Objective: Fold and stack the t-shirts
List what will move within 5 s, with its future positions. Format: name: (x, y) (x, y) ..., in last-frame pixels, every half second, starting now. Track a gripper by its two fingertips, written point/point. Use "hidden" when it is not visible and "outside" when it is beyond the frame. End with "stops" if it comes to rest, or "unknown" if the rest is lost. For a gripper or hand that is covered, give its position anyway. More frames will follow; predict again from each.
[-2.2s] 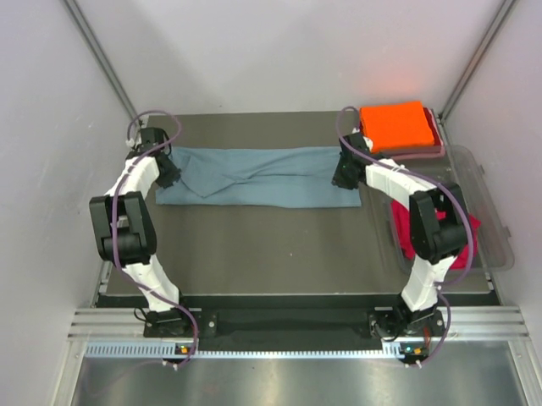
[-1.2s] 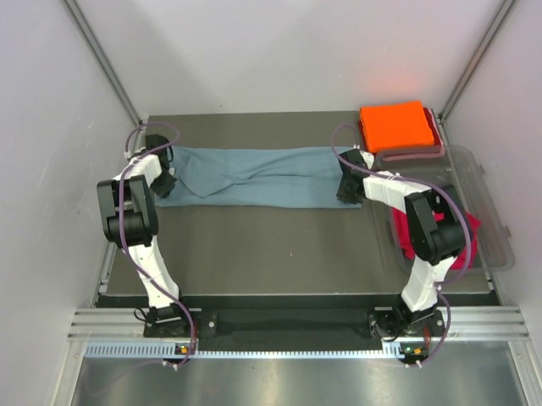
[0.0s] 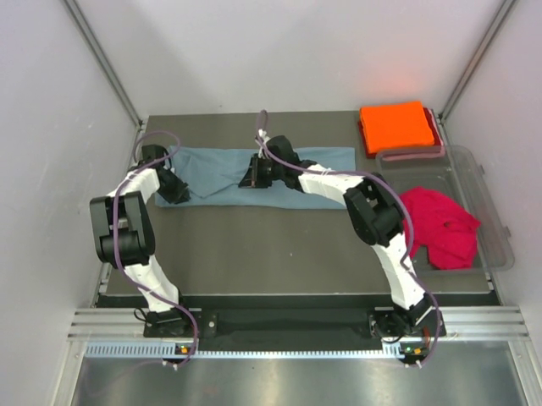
robot's left gripper: (187, 199)/(188, 198) (186, 203)/(187, 202) (176, 183)/(182, 177) (190, 195)/(197, 188) (198, 195)/(202, 190) (205, 190)/(205, 190) (210, 181)/(210, 181) (212, 182)/(213, 182) (201, 165)/(206, 162) stops
robot's right gripper: (239, 187)/(239, 187) (238, 202)/(238, 202) (242, 195)/(242, 195) (251, 188)/(252, 188) (255, 187)/(256, 187) (259, 188)/(259, 188) (260, 188)/(261, 188) (261, 188)/(262, 188) (243, 165)/(244, 165) (230, 166)/(232, 166) (217, 164)/(218, 164)

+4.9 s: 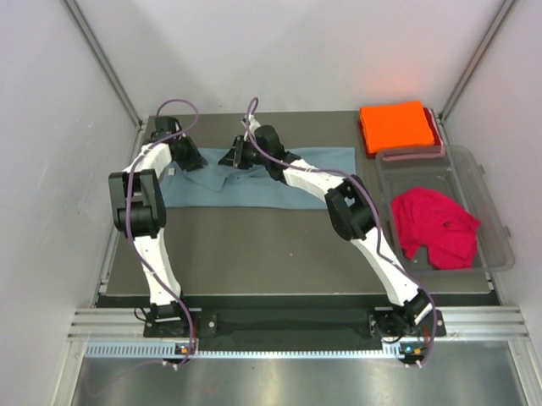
robot's left gripper: (203, 166)/(207, 163) (201, 167)/(204, 165) (196, 164)/(199, 162) (178, 167)/(182, 164) (164, 196)/(166, 194) (158, 200)/(160, 199) (144, 191)/(150, 185) (155, 211)/(160, 202) (158, 211)/(162, 202) (157, 193)/(157, 193) (160, 158)/(160, 158)
robot's right gripper: (218, 164)/(220, 164) (223, 181)/(224, 181) (228, 182)/(228, 182) (229, 180)/(230, 180) (235, 186)/(235, 186) (244, 202)/(245, 202) (247, 193)/(249, 193) (261, 183)/(265, 183) (271, 180)/(274, 180) (285, 179)/(289, 179) (309, 173)/(312, 174)

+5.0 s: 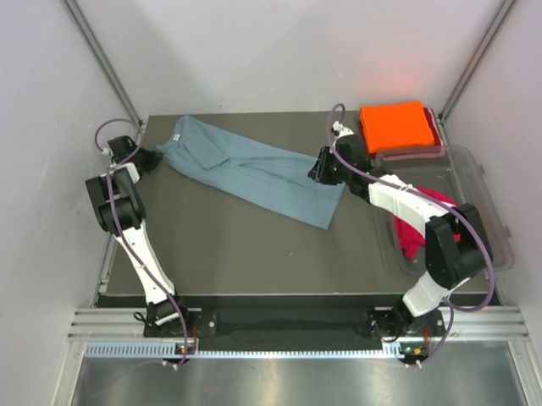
blue-grey t-shirt: (252, 171) (252, 171) (252, 171) (252, 171) (252, 171) (252, 171) (252, 171) (252, 171) (255, 180) (258, 191) (260, 203)
robot's left gripper: (161, 155)/(161, 155) (156, 172)/(164, 155) (235, 199)/(246, 189) (295, 229)/(302, 223) (311, 230)/(320, 223) (318, 229)/(325, 223) (320, 228)/(325, 224) (322, 227)/(323, 226) (321, 230)/(321, 230) (311, 250)/(311, 250) (300, 284)/(300, 284)
robot's right gripper: (310, 174)/(314, 175) (320, 184)/(324, 185) (331, 188)/(336, 188) (346, 195)/(351, 195) (356, 196)/(361, 197) (358, 198)/(364, 198) (361, 198)/(367, 199) (362, 198)/(368, 199) (361, 200)/(367, 200) (356, 207)/(362, 207) (349, 214)/(355, 214)

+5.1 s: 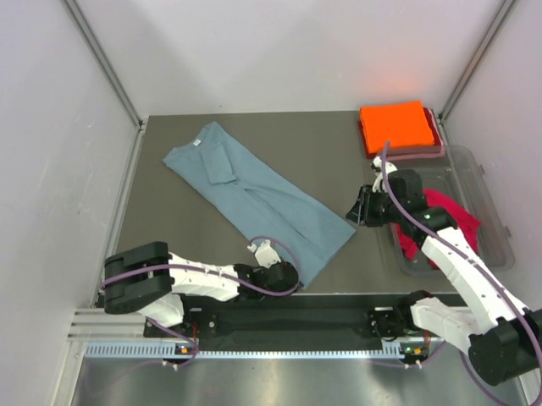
blue-grey t-shirt: (261, 205) (261, 205) (261, 205) (261, 205) (260, 203) (249, 198) (244, 195) (244, 195) (243, 196) (244, 199) (246, 204)
robot's left gripper: (300, 286)/(302, 285) (272, 246)/(284, 239) (195, 193)/(202, 183) (171, 174)/(175, 165) (170, 164)/(171, 163) (170, 139)/(170, 139) (164, 162)/(168, 153) (199, 204)/(205, 196) (224, 219)/(233, 213) (204, 212)/(213, 205) (190, 200)/(197, 192)
robot's right gripper: (348, 215)/(354, 215) (344, 219)/(351, 219) (342, 217)/(349, 217) (339, 213)/(346, 214) (335, 207)/(341, 208) (330, 206)/(337, 207) (327, 218)/(334, 219) (321, 229)/(327, 229) (319, 235)/(319, 235) (315, 250)/(315, 250) (314, 259)/(314, 259)

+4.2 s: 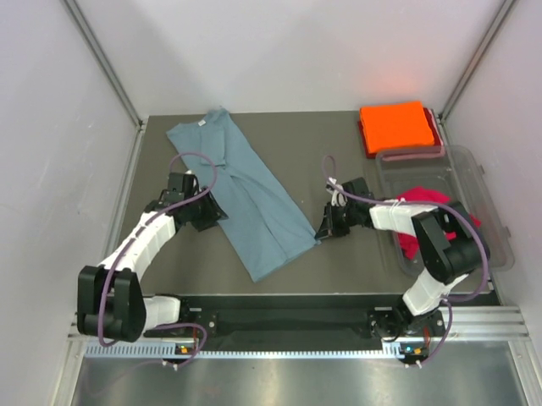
robot's left gripper: (217, 223)/(227, 217) (199, 208)/(209, 200) (189, 187)/(195, 180) (198, 170)/(198, 169) (196, 158)/(200, 153) (200, 208)/(208, 202) (213, 250)/(221, 243) (209, 278)/(217, 271) (216, 283)/(218, 281) stops
robot's right gripper: (316, 238)/(316, 238) (317, 252)/(317, 252) (316, 261)/(316, 261) (313, 263)/(313, 263) (297, 264)/(297, 264) (296, 265)/(296, 265) (298, 266)/(298, 266) (299, 268)/(299, 268) (299, 268)/(299, 268) (300, 270)/(300, 270) (299, 274)/(299, 274)

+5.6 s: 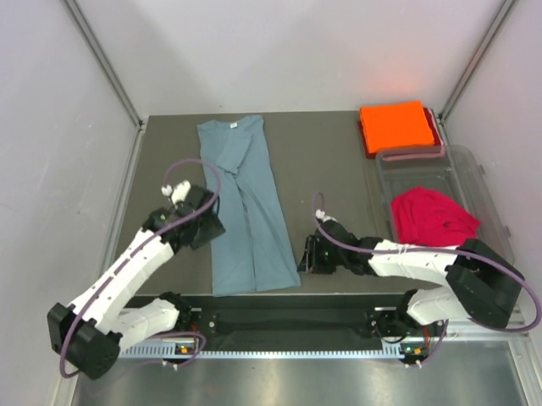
robot's left gripper: (205, 239)/(219, 231) (194, 167)/(202, 161) (191, 147)/(197, 142) (199, 132)/(202, 130) (204, 123)/(204, 123) (186, 139)/(190, 133) (209, 212)/(216, 206) (197, 257)/(204, 249) (201, 276)/(205, 272) (204, 281)/(208, 276) (207, 280)/(207, 280)
robot's right gripper: (299, 269)/(306, 269) (293, 174)/(300, 176) (286, 155)/(290, 156) (293, 154)/(297, 156) (301, 152)/(304, 154) (305, 165)/(309, 167) (309, 241)/(314, 242) (299, 266)/(305, 267) (293, 271)/(299, 272) (290, 269)/(297, 270) (287, 271)/(292, 272)

